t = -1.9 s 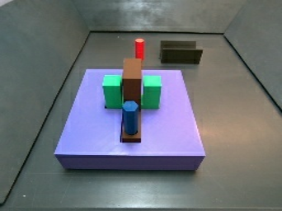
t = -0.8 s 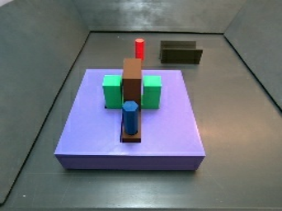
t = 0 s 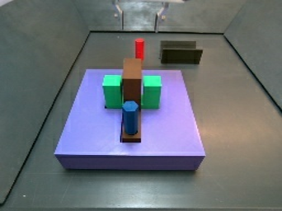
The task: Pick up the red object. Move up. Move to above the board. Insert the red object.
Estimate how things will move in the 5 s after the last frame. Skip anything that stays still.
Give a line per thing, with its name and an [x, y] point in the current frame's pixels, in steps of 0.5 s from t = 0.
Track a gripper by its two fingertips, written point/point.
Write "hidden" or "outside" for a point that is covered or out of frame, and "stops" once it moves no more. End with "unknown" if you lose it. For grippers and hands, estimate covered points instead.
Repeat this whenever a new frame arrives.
red peg: [139, 56] [139, 56] [139, 56] [139, 56] [139, 55] [140, 56] [140, 46] [140, 17] hidden hidden hidden
gripper: [155, 31]/[123, 29] [157, 40]/[125, 38] [156, 49]/[125, 47] [146, 51]/[132, 50] [146, 50]/[132, 49] [147, 51]/[134, 50] [149, 46]/[135, 45] [149, 11]/[133, 10] outside outside outside

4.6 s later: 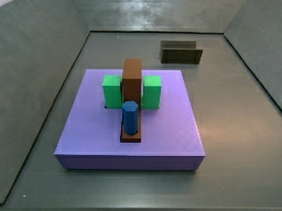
red peg: hidden hidden hidden [122, 11] [122, 15] [125, 34] [128, 44] [138, 48] [137, 51] [132, 55] [130, 59]
gripper: outside outside outside outside [130, 2]/[109, 2] [133, 28]/[113, 28] [137, 38]/[117, 38] [147, 42]/[128, 43] [146, 44]/[127, 45] [140, 49]/[122, 48] [137, 53]/[119, 52]

